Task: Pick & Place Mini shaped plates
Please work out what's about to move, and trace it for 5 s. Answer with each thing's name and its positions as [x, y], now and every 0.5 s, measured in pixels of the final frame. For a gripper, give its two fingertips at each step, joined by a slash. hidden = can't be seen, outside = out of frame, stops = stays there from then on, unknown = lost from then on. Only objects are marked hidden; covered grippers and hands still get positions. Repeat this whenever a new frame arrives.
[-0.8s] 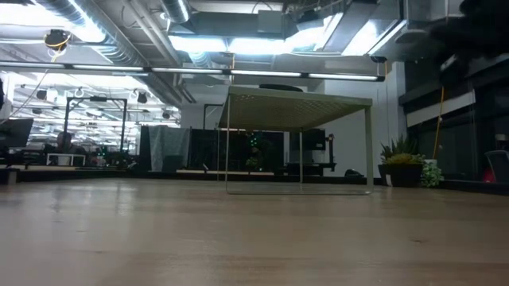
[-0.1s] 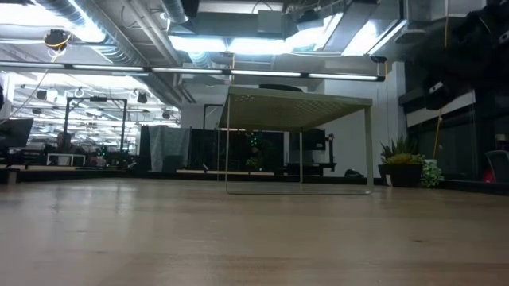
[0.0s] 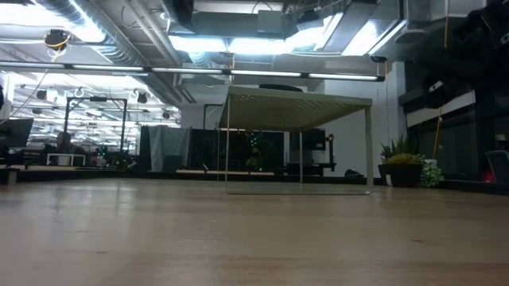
robot's left gripper: outside [183, 12]/[183, 12] [138, 28]/[138, 28] [127, 42]/[127, 42] [125, 65]/[125, 65] stops
robot's right gripper: [417, 65]/[416, 66] [412, 77]/[411, 78] stops

